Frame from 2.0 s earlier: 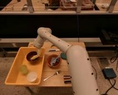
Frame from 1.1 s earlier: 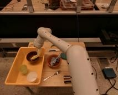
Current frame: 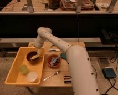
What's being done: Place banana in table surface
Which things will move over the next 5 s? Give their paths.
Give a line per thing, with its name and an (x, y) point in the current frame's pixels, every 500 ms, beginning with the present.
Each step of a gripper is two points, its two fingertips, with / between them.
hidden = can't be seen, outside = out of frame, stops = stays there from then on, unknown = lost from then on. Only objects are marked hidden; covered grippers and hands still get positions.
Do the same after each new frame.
white round container: (32, 77) (32, 77) (32, 77) (34, 77) (34, 77) (34, 76) stops
robot's right gripper: (37, 55)/(30, 47) (38, 57)/(30, 49) (41, 59)/(34, 50) (41, 60)/(35, 51) (39, 59)/(35, 54) (37, 57)/(36, 55) (37, 57)/(36, 55) (38, 58)/(35, 54) (38, 58)/(34, 54) (36, 56)/(35, 55) (36, 56)/(35, 55)

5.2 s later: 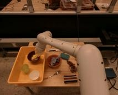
yellow banana: (36, 56) (45, 52) (55, 47) (56, 47) (63, 45) (72, 42) (77, 42) (76, 44) (75, 46) (75, 47) (74, 49)
robot's right gripper: (38, 54)/(36, 53) (46, 49)/(45, 47) (58, 46)/(58, 45) (61, 47)/(60, 45) (65, 44)/(65, 43) (75, 40)/(75, 39) (79, 42)/(79, 40) (75, 46)/(75, 45) (77, 46)/(77, 45) (76, 49)/(77, 44) (75, 52)/(76, 44)

